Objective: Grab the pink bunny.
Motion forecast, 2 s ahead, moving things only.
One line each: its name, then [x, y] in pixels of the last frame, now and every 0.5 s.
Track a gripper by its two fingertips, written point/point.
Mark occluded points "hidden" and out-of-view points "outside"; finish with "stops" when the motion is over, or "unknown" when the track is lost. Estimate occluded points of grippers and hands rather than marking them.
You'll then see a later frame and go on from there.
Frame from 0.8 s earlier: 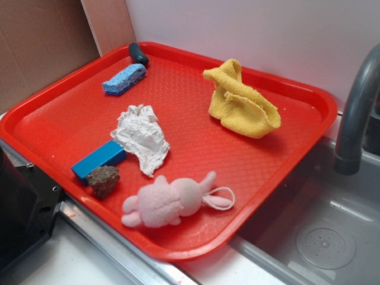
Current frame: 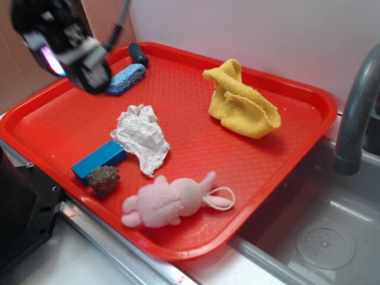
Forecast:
pink plush bunny: [172, 202] [180, 205] [154, 166] [76, 65] [28, 5]
robot's right gripper: [69, 75]/[93, 87] [148, 185]/[172, 212] [176, 207]/[193, 227] [98, 94]/[113, 105] outside

